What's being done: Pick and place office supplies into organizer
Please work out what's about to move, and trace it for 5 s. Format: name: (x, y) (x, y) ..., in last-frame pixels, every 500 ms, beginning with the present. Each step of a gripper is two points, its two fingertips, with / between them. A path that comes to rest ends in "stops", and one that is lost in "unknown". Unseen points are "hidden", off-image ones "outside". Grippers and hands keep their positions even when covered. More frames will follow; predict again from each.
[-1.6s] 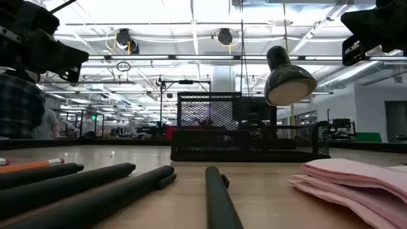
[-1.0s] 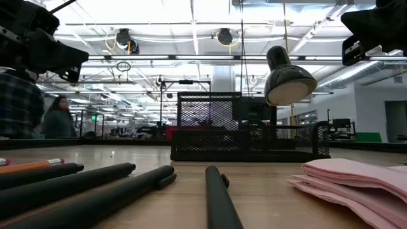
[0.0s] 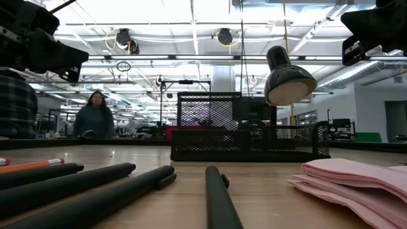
robot's left gripper: (89, 57)/(88, 57) (89, 57)/(88, 57) (89, 57)/(88, 57) (89, 57)/(88, 57) (89, 57)/(88, 57) (89, 57)/(88, 57) (91, 36)/(91, 35) outside outside outside (25, 64)/(26, 64)
robot's right gripper: (346, 32)/(346, 32) (346, 32)/(346, 32) (346, 32)/(346, 32) (346, 32)/(346, 32) (346, 31)/(346, 31) (345, 30)/(345, 30) (345, 36)/(345, 36) (345, 31)/(345, 31) (345, 29)/(345, 29) (345, 28)/(345, 28) (333, 40)/(333, 40)

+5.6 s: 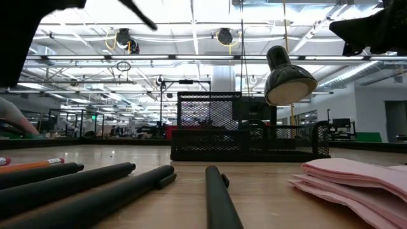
orange pencil: (4, 162) (4, 162) (5, 162) (9, 162) (14, 163) (23, 157) (41, 144) (95, 76) (163, 13) (207, 10) (227, 12)
robot's left gripper: outside/(4, 89) outside outside outside outside (46, 176)/(47, 176) (77, 147)/(79, 147) (140, 61)/(140, 61) outside outside outside

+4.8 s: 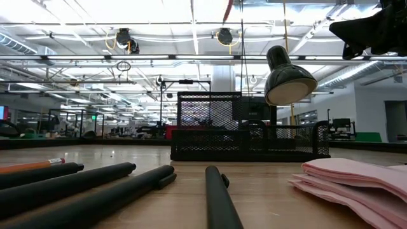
orange pencil: (229, 9) (226, 24) (227, 63) (226, 95) (223, 105) (219, 112) (215, 118) stops
robot's left gripper: outside outside (237, 37)/(237, 36) (239, 66)/(240, 66) (238, 80)/(238, 79) (235, 87)/(238, 82) (219, 55)/(226, 50) (151, 37)/(164, 23) (55, 121)/(76, 114) (44, 135)/(66, 131) (28, 143)/(48, 143)

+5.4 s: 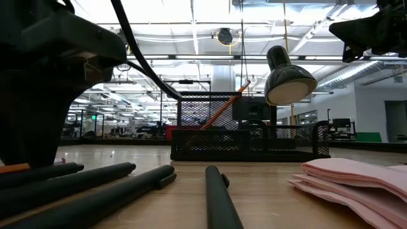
orange pencil: (25, 167) (27, 167) (35, 167) (62, 156) (115, 74) (156, 6) (228, 11) (216, 56) (217, 87) (216, 108) (214, 113)
robot's left gripper: (19, 184)/(40, 183) outside (3, 217)/(5, 217) (107, 152)/(108, 152) (162, 104)/(163, 104) outside outside (229, 33)/(229, 32) (236, 75)/(237, 74) (231, 90)/(232, 90) (230, 92)/(233, 90)

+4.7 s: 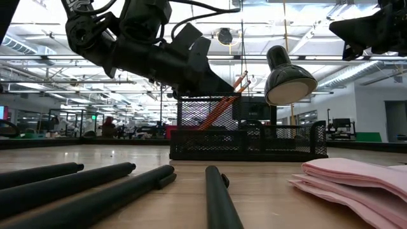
black pen: (35, 175) (35, 175) (35, 175) (35, 175) (35, 175) (35, 175) (35, 175) (35, 175) (35, 175) (38, 172) (54, 169)
robot's left gripper: (231, 91)/(232, 91) (230, 89)/(235, 86) (209, 33)/(217, 28) (159, 50)/(168, 40) (132, 95)/(139, 91) (55, 129)/(62, 125) (13, 143)/(46, 129) (27, 173)/(56, 170) (29, 202)/(44, 204) (23, 203)/(24, 205) (80, 187)/(81, 188)

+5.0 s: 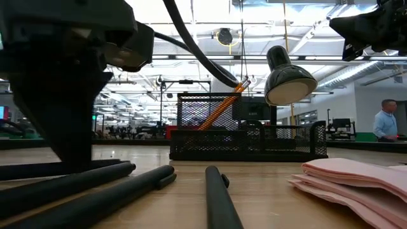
black pen: (54, 169) (71, 137) (189, 49) (202, 50) (215, 51) (224, 57) (217, 83) (211, 109) (211, 109) (209, 116) (209, 116)
robot's left gripper: (80, 187)/(81, 188) (126, 135)/(128, 135) (221, 33)/(223, 31) (258, 21)/(259, 20) (264, 17)/(266, 16) (229, 47)/(230, 45) (226, 71)/(227, 70) (224, 93)/(225, 93) (222, 96)/(225, 94) (222, 91)/(226, 88) (221, 43)/(227, 39)

